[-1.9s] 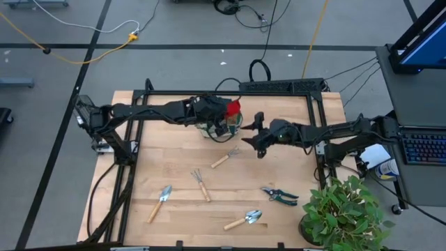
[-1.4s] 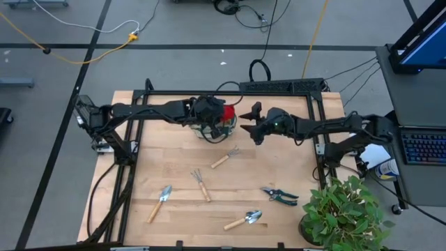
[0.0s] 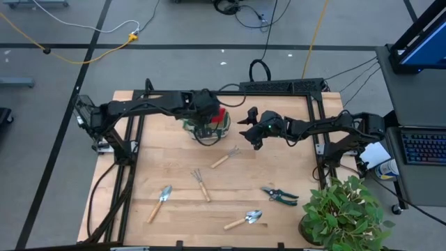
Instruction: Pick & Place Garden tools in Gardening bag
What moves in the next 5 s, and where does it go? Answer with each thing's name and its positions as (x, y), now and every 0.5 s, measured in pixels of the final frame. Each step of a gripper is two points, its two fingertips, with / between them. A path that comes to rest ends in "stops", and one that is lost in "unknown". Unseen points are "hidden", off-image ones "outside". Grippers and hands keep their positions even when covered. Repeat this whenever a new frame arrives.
red and black gloves: (217, 116) (214, 122) hidden hidden hidden (209, 128) (210, 130) (211, 130) (210, 130) (210, 130) (210, 126)
robot's left gripper: (210, 116)/(210, 117) (208, 121)/(208, 122) (207, 126)/(207, 127) (209, 126)/(209, 132) (206, 116)/(206, 125) (205, 136)/(205, 143) (220, 149)/(221, 154) (223, 142)/(224, 148) (225, 156)/(226, 162) (225, 158)/(226, 163) (223, 155)/(225, 160)
robot's right gripper: (239, 131)/(238, 123) (239, 131)/(238, 123) (239, 132)/(238, 123) (239, 132)/(238, 123) (238, 137)/(236, 128) (238, 154)/(236, 145) (240, 156)/(238, 146) (240, 156)/(238, 147) (241, 154)/(240, 145) stops

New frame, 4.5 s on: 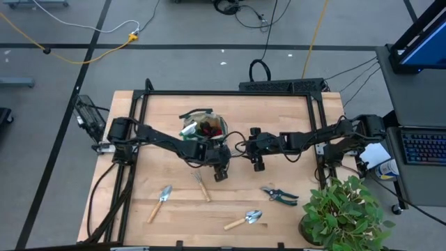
wooden-handled hand rake: (225, 156) (226, 156) (227, 155) (228, 155) (226, 156) (224, 157) (224, 158) (222, 155) (214, 133) (210, 119) (210, 117)
robot's left gripper: (225, 158)/(226, 163) (223, 155)/(225, 160) (224, 150)/(225, 156) (223, 149)/(224, 155) (229, 158)/(229, 163) (226, 153)/(226, 159) (225, 157)/(225, 161) (225, 160)/(225, 162) (218, 139)/(219, 142) (211, 106)/(212, 109) (211, 108)/(212, 110)

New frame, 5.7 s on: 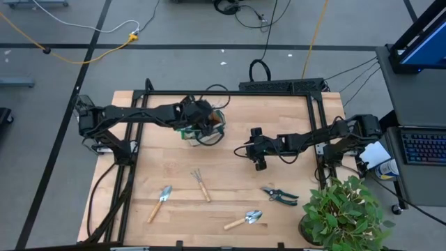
robot's left gripper: (207, 111)/(209, 113) (202, 111)/(205, 118) (210, 103)/(213, 111) (215, 97)/(216, 104) (219, 100)/(219, 108) (219, 102)/(219, 103) (211, 98)/(211, 98) (205, 106)/(205, 107) (203, 109)/(205, 115) (206, 108)/(206, 109) (206, 111)/(206, 111)

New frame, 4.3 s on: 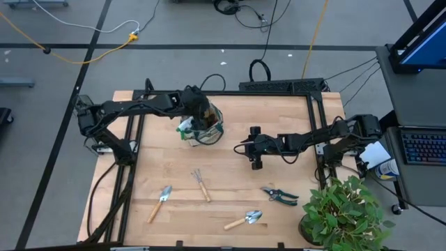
wooden-handled hand rake: (201, 185) (201, 185) (201, 185) (201, 185) (201, 184) (201, 184) (201, 183) (203, 179) (203, 153) (211, 109) (206, 106)
robot's left gripper: (204, 107)/(205, 110) (206, 111)/(206, 111) (204, 105)/(204, 106) (199, 131)/(199, 136) (205, 166)/(201, 174) (206, 183)/(202, 189) (204, 186)/(200, 190) (205, 181)/(203, 183) (212, 150)/(211, 154) (212, 104)/(213, 107) (205, 101)/(206, 104)
robot's right gripper: (241, 152)/(241, 143) (241, 152)/(241, 143) (241, 152)/(241, 143) (235, 159)/(234, 149) (236, 159)/(234, 149) (238, 160)/(237, 151) (240, 161)/(240, 152) stops

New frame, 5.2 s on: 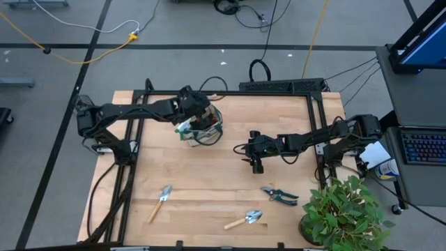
wooden-handled hand rake: (204, 105) hidden (204, 118) (204, 118) hidden hidden hidden hidden hidden hidden hidden
narrow wooden-handled trowel: (160, 204) (160, 204) (160, 204) (160, 204) (160, 204) (160, 204) (160, 204) (160, 204) (160, 203) (163, 201) (173, 188)
robot's left gripper: (203, 100)/(204, 104) (198, 104)/(200, 107) (199, 111)/(200, 115) (197, 111)/(200, 118) (199, 106)/(203, 116) (196, 115)/(199, 126) (180, 144)/(183, 154) (162, 178)/(167, 187) (155, 199)/(161, 206) (157, 207)/(161, 213) (172, 198)/(173, 200)
robot's right gripper: (242, 159)/(241, 149) (242, 159)/(241, 149) (242, 159)/(241, 149) (242, 159)/(241, 149) (241, 158)/(241, 149) (240, 162)/(239, 152) (245, 179)/(241, 169) (245, 184)/(241, 174) (244, 181)/(240, 171) stops

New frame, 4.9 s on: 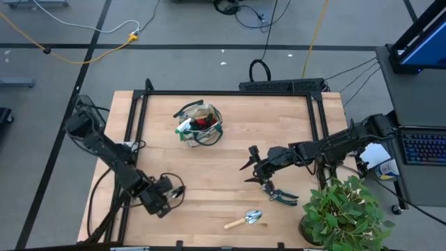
canvas gardening bag: (200, 124) (200, 124) (200, 124) (200, 124) (197, 125) (197, 126) (197, 127) (197, 127) (194, 126) (192, 125) (190, 125)
white and green spray bottle: (184, 127) (184, 127) (184, 127) hidden hidden hidden hidden (180, 129) (177, 128) (174, 128) (171, 127)
narrow wooden-handled trowel: (169, 196) (187, 158) (199, 134) (202, 128) (201, 126) (201, 125) (200, 123) (199, 121) hidden hidden hidden
robot's left gripper: (166, 201)/(167, 203) (198, 163)/(198, 166) (204, 112)/(206, 116) (200, 120)/(202, 123) (196, 129)/(197, 132) (194, 123)/(198, 132) (205, 116)/(208, 123) (204, 121)/(206, 126) (205, 124)/(206, 128) (203, 124)/(203, 125) (195, 122)/(195, 122)

